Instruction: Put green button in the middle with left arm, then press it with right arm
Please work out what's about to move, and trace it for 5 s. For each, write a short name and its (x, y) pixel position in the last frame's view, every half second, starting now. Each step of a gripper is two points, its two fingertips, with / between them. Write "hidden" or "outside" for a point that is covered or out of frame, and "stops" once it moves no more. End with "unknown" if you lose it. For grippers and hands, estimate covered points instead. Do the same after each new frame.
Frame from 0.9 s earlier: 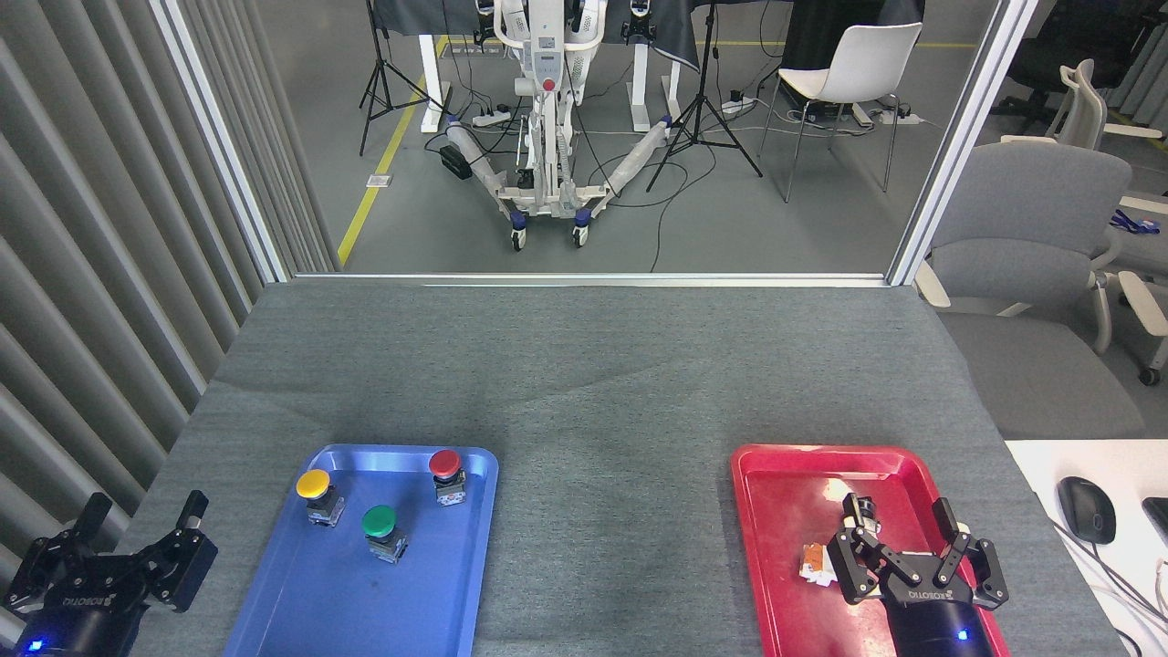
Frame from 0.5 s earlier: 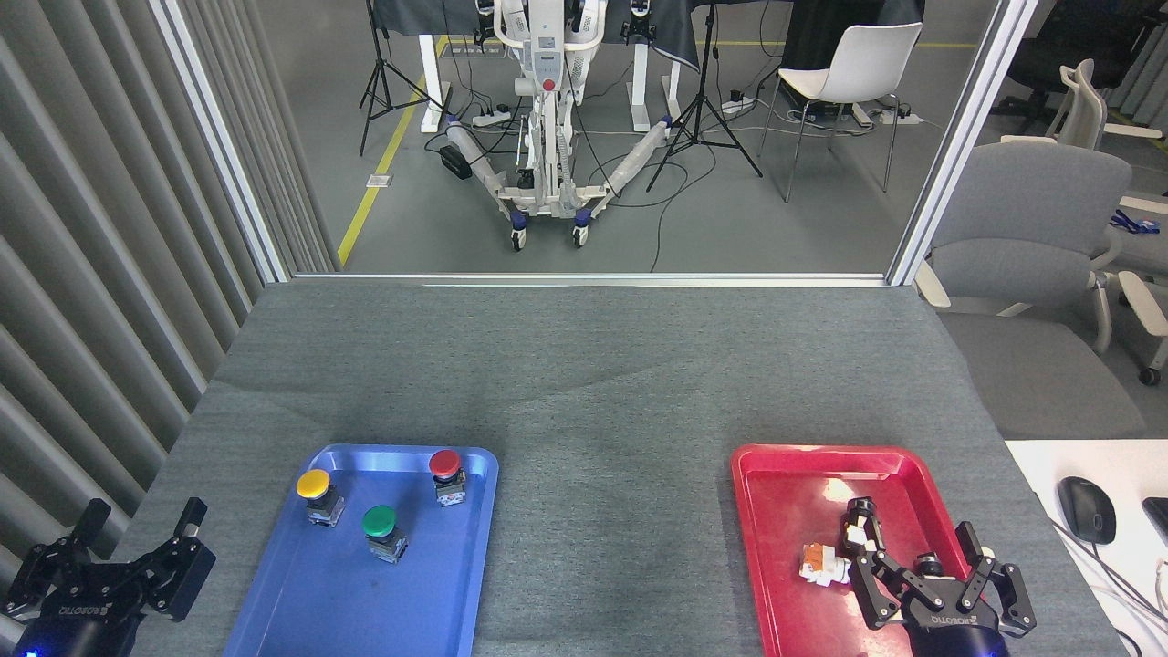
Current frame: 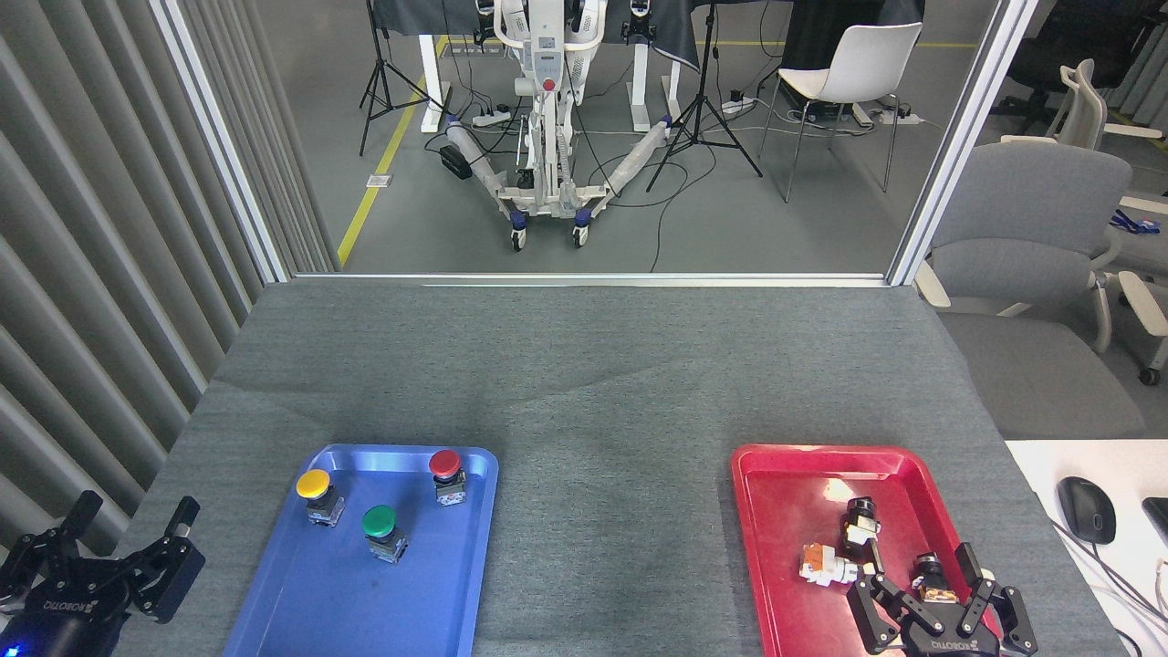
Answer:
green push button: (383, 533) (383, 533) (383, 533) (383, 533) (383, 533) (383, 533) (383, 533) (382, 531) (420, 512) (575, 523) (632, 544)
robot's left gripper: (91, 489)/(181, 492) (92, 489)/(181, 494) (98, 489)/(186, 495) (134, 496)/(215, 508) (305, 564)/(367, 594) (339, 533)/(398, 556) (348, 524)/(406, 542) (390, 514)/(390, 514) (411, 482)/(411, 482) (589, 491)/(589, 491) (618, 509)/(665, 548)
robot's right gripper: (957, 547)/(871, 544) (950, 542)/(864, 542) (933, 527)/(848, 529) (939, 527)/(854, 530) (936, 526)/(851, 529) (931, 516)/(846, 520) (925, 509)/(841, 512) (920, 517)/(836, 515) (912, 517)/(828, 512) stops

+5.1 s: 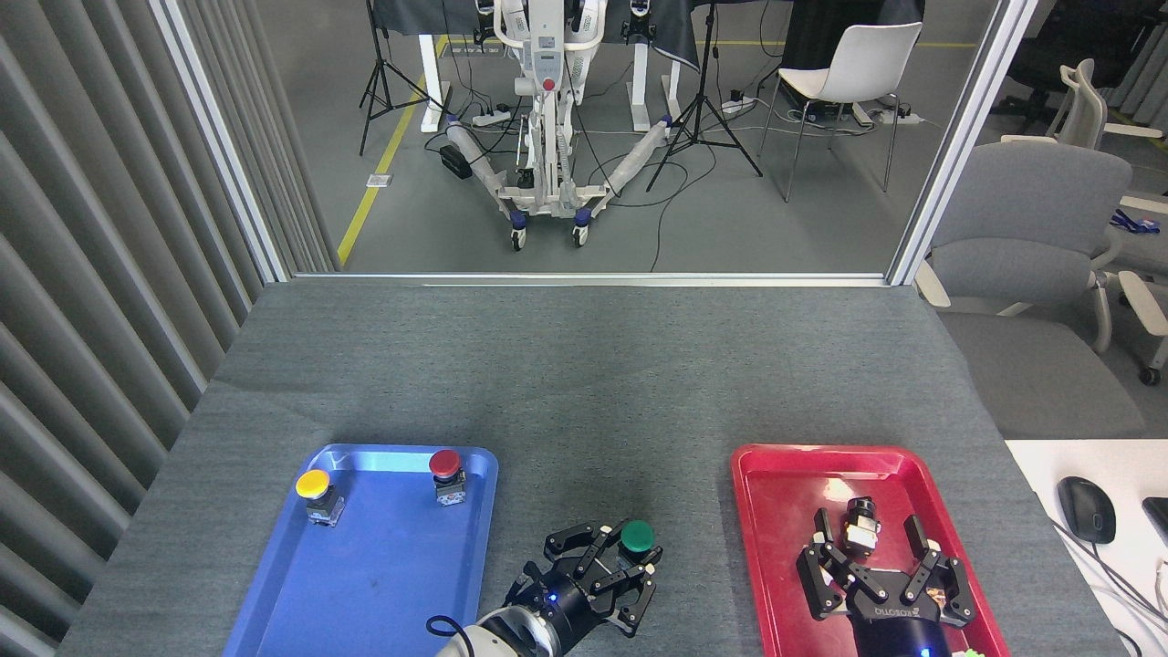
robot's left gripper: (612, 510)/(666, 555) (587, 495)/(646, 541) (303, 521)/(383, 534) (251, 541)/(332, 545) (231, 541)/(308, 538) (220, 554)/(296, 548) (215, 562)/(291, 557) (203, 568)/(279, 561) (192, 577)/(268, 568) (201, 572)/(276, 568) (236, 561)/(304, 574)
robot's right gripper: (907, 519)/(823, 514) (908, 517)/(825, 513) (909, 517)/(826, 512) (913, 516)/(830, 510) (911, 510)/(828, 504) (854, 496)/(812, 496) (658, 485)/(653, 487) (633, 507)/(627, 509) (643, 528)/(634, 531) (734, 485)/(659, 492) (858, 532)/(778, 526)

